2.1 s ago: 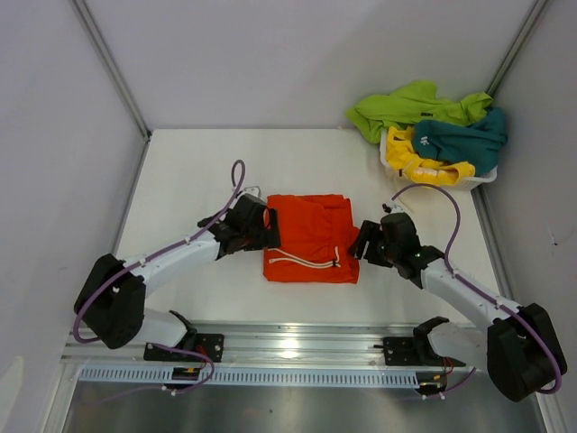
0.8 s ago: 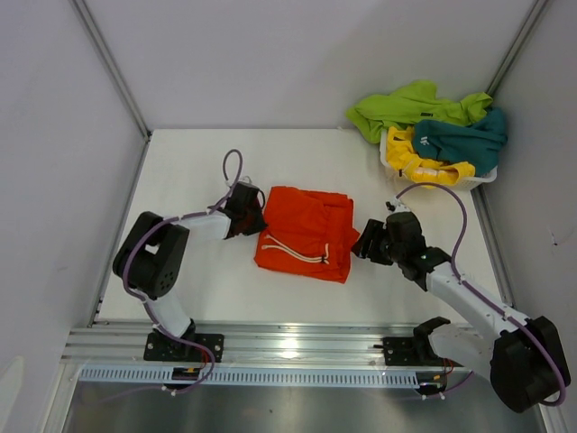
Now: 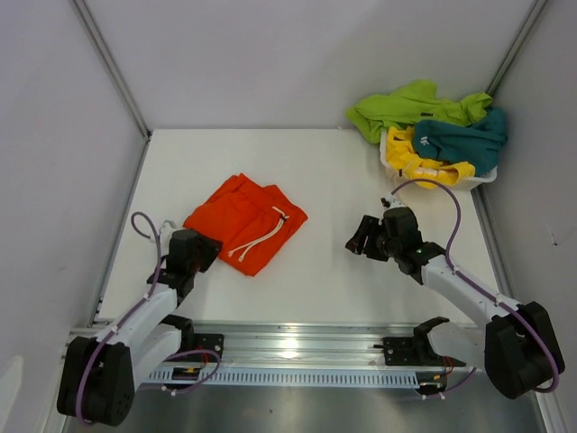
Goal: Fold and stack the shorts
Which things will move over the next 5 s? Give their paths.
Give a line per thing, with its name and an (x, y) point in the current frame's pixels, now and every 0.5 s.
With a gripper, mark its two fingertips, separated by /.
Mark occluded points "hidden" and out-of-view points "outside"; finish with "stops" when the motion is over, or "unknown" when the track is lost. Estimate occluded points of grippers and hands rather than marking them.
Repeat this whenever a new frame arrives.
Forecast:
orange shorts: (246, 224) (246, 224) (244, 220) (241, 214) (220, 192) (207, 181) (188, 166) (172, 160) stops
robot's left gripper: (212, 253)/(219, 243) (216, 239)/(243, 228) (243, 240)/(272, 246) (251, 222)/(278, 224) (235, 195)/(260, 190) (215, 183)/(239, 174) (195, 168)/(216, 155) (179, 163)/(194, 144) (180, 154)/(188, 132) (180, 150)/(191, 128) (186, 150)/(203, 128)
robot's right gripper: (347, 245)/(362, 249) (346, 243)/(362, 247) (345, 243)/(362, 247) (345, 243)/(362, 247) (344, 244)/(360, 248) (338, 234)/(354, 237) (334, 221)/(351, 224) (331, 221)/(349, 224) (334, 222)/(352, 225) (348, 188)/(371, 193) (371, 164)/(396, 173)

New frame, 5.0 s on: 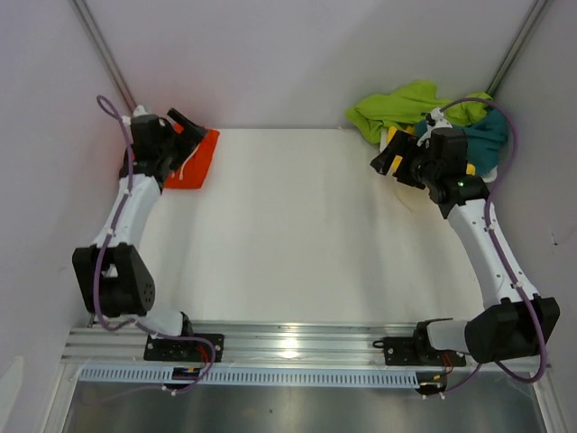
yellow shorts: (422, 161) (422, 161) (422, 156) (430, 129) (441, 90) (401, 132) (363, 174) (324, 216) (310, 233) stops
robot's left gripper: (190, 154)/(208, 132) (223, 208)/(246, 195) (218, 216)/(243, 206) (222, 218)/(246, 209) (222, 218)/(246, 208) (219, 215)/(244, 206) (199, 207)/(225, 199) (205, 208)/(232, 202) (229, 219)/(255, 217) (243, 224)/(270, 223) (250, 226)/(277, 227)
robot's right gripper: (373, 163)/(398, 172) (404, 158)/(425, 170) (407, 161)/(417, 168) (443, 74)/(443, 74) outside outside (305, 134)/(305, 134) (342, 151)/(342, 151) (333, 170)/(353, 178) (354, 194)/(371, 194) (352, 208)/(364, 203)

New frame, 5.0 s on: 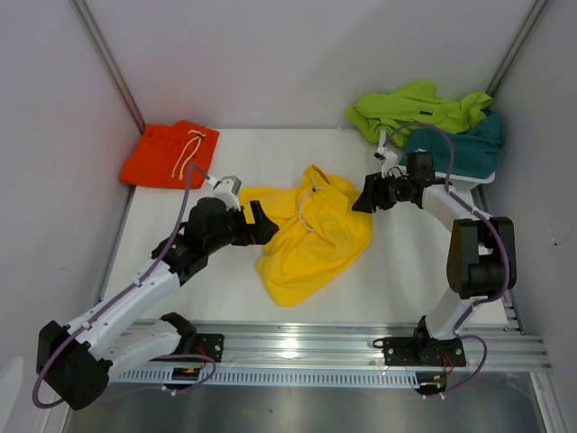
yellow shorts: (310, 233) (306, 236) (293, 241) (291, 243) (291, 243) (291, 243) (290, 243) (288, 243) (311, 234) (336, 224) (336, 224)
robot's left gripper: (250, 227)/(277, 227) (253, 227)/(279, 228) (252, 228)/(278, 229) (269, 232)/(295, 235) (280, 245)/(307, 255) (275, 253)/(301, 263) (267, 254)/(293, 260) (262, 254)/(288, 259) (243, 240)/(271, 241) (248, 261)/(275, 265) (263, 237)/(288, 252)
robot's right gripper: (352, 208)/(364, 203) (356, 217)/(356, 217) (313, 258)/(313, 258) (330, 265)/(344, 261) (344, 243)/(364, 238) (333, 241)/(349, 234) (338, 247)/(340, 246) (336, 261)/(342, 258) (366, 232)/(366, 232) (394, 228)/(394, 228) (392, 230)/(392, 230)

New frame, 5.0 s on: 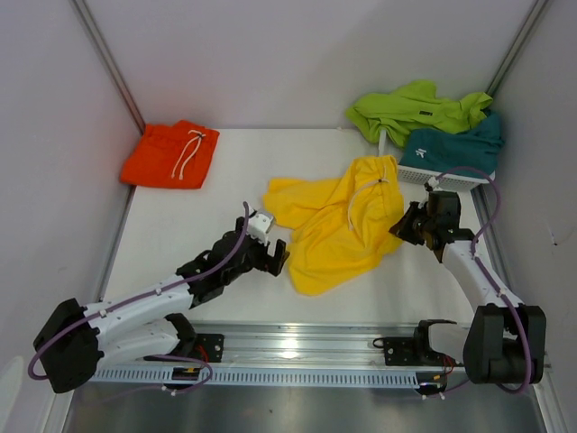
yellow shorts: (336, 224) (337, 224) (336, 223) (338, 215) (334, 210) (336, 237) (335, 239) (335, 239) (333, 240) (331, 240) (328, 241)
robot's left gripper: (263, 237)/(288, 252) (288, 261)/(301, 284) (298, 258)/(305, 271) (292, 255)/(292, 255) (273, 194)/(273, 194) (292, 265)/(296, 270) (249, 231)/(271, 233) (266, 248)/(284, 247) (277, 257)/(279, 257) (248, 244)/(251, 244) (232, 260)/(254, 258)
robot's right gripper: (392, 230)/(392, 230) (394, 228)/(394, 228) (391, 227)/(391, 227) (390, 210)/(390, 210) (400, 180)/(400, 180) (416, 220)/(416, 220) (419, 243)/(419, 243) (419, 245)/(419, 245) (418, 244)/(418, 244) (410, 249)/(410, 249) (408, 249)/(408, 249)

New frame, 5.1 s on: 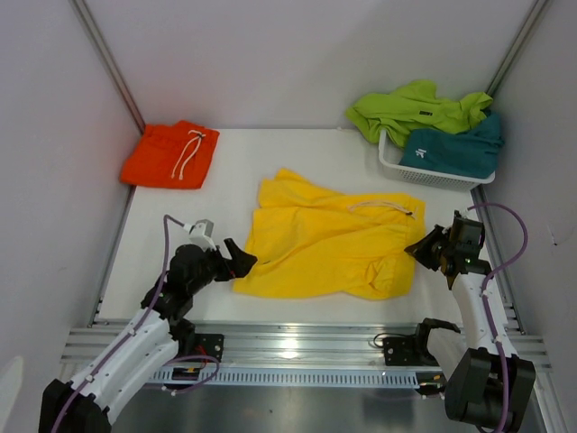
robot's left gripper: (232, 261)/(255, 258) (242, 268)/(262, 262) (241, 260)/(258, 256) (237, 267)/(256, 262) (248, 270)/(259, 267) (257, 266)/(271, 260) (260, 250)/(263, 248) (248, 241)/(248, 241) (239, 254)/(251, 253) (241, 267)/(258, 262) (228, 258)/(248, 252)

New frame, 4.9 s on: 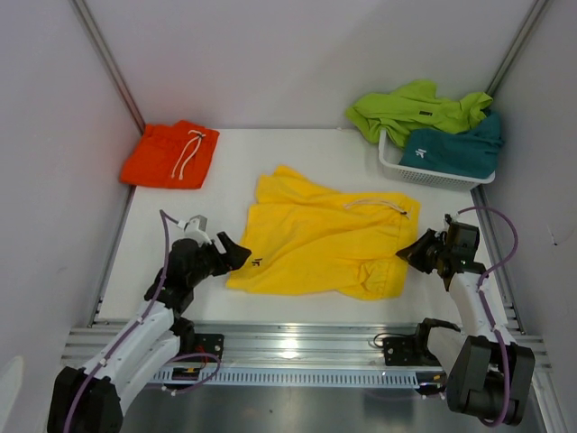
yellow shorts: (323, 238) (322, 238) (322, 238) (321, 238) (321, 237) (321, 232) (314, 220) (305, 189) (296, 198) (270, 276) (302, 269)
robot's left gripper: (229, 256)/(249, 251) (231, 272)/(250, 266) (242, 273)/(248, 271) (242, 271)/(256, 266) (247, 264)/(255, 261) (246, 240)/(246, 240) (222, 192)/(222, 192) (177, 131)/(177, 131) (151, 120)/(151, 120) (87, 171)/(87, 171) (206, 176)/(206, 176)
robot's right gripper: (398, 253)/(398, 253) (398, 253)/(398, 253) (398, 254)/(398, 254) (398, 253)/(398, 253) (397, 253)/(397, 253) (393, 246)/(393, 246) (398, 208)/(398, 208) (415, 148)/(415, 148) (427, 144)/(427, 144) (426, 176)/(426, 176) (361, 169)/(361, 169)

